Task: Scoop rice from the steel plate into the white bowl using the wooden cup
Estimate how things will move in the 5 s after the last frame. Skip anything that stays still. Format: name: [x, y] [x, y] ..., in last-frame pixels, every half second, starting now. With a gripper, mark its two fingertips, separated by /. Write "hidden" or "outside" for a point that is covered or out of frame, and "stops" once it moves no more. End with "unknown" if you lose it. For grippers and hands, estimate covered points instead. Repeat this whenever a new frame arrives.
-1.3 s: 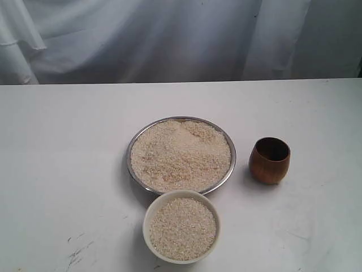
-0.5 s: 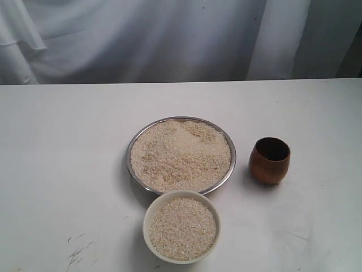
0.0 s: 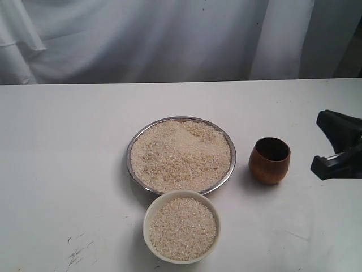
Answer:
wooden cup: [269, 160] [269, 160] [269, 160] [269, 160] [269, 160] [269, 160] [269, 160] [268, 161] [266, 160] [267, 158] [270, 141]
robot's right gripper: [325, 114]/[325, 114] [304, 138]/[304, 138] [308, 135]/[308, 135] [317, 135]/[317, 135] [266, 181]/[309, 151] [258, 184]/[302, 164] [249, 171]/[290, 153] [244, 174]/[282, 160] [249, 166]/[279, 156] [247, 166]/[277, 156] [255, 157]/[286, 149]

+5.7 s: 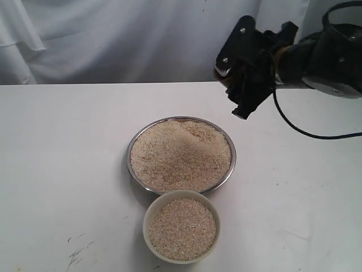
wooden cup: [234, 71] [210, 113] [201, 126] [191, 139] [187, 146] [187, 146] [180, 122] [191, 109] [196, 131] hidden hidden
robot's right gripper: [233, 91]/[253, 55] [221, 123]/[213, 87] [212, 123]/[192, 95] [196, 148]/[175, 122] [191, 164]/[175, 133] [188, 167]/[180, 135] [191, 140]/[185, 107] [205, 129]/[196, 93] [216, 164]/[196, 126] [216, 177]/[195, 137] [210, 176]/[188, 137]

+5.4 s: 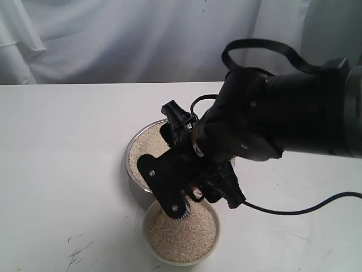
wooden cup: [189, 176] [180, 179] [181, 178] [189, 174] [193, 171] [193, 166] [192, 162] [185, 162] [182, 158] [215, 92] [173, 99]
robot's right gripper: [203, 181]/[177, 143] [203, 197]/[170, 163] [202, 178]/[165, 151] [209, 181]/[171, 157] [203, 184]/[166, 161] [208, 175]/[167, 155] [208, 168]/[165, 150] [203, 166]/[157, 152] [206, 166]/[174, 132] [214, 115]/[203, 72] [187, 111]/[168, 80]

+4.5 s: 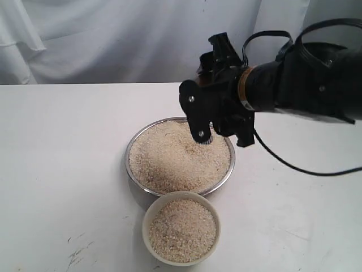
wooden cup: [215, 92] [173, 99] [163, 114] [161, 127] [164, 137] [174, 142] [183, 148] [185, 151] [187, 151] [184, 143] [189, 132]
white bowl of rice: [182, 229] [182, 229] [182, 229] [182, 229] [182, 230] [182, 231] [181, 235] stops
robot's right gripper: [214, 115]/[203, 72] [187, 111]/[168, 80] [177, 121]/[155, 96] [168, 132]/[145, 110] [177, 147]/[154, 124] [186, 150]/[165, 125] [194, 166]/[173, 139] [198, 171]/[177, 144] [202, 174]/[183, 145] [195, 161]/[181, 130] [205, 150]/[183, 119]

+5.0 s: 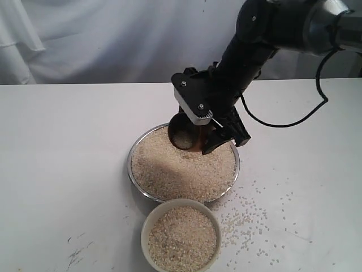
wooden cup: [189, 132] hidden hidden hidden hidden hidden [182, 162] [184, 160] [189, 143] [193, 62] [267, 38]
robot's right gripper: [205, 150]/[183, 119] [205, 181]/[174, 149] [208, 201]/[170, 175] [211, 196]/[169, 174] [213, 185]/[169, 164] [211, 173]/[165, 155] [204, 166]/[156, 150] [206, 162]/[157, 147] [217, 182]/[170, 158] [184, 106]/[193, 59] [253, 32]/[296, 20]

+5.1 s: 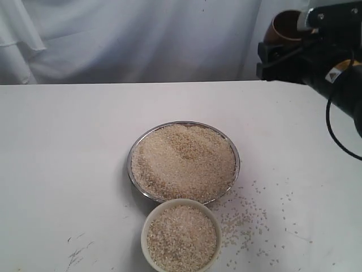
wooden cup: [286, 36] [269, 92] [262, 109] [255, 126] [252, 133] stops
robot's right gripper: [262, 49]/[303, 41] [250, 98]/[283, 93] [246, 128]/[277, 123] [238, 138]/[267, 132] [232, 146]/[269, 136] [230, 122]/[269, 110] [252, 59]/[294, 42] [341, 47]/[341, 47] outside outside outside

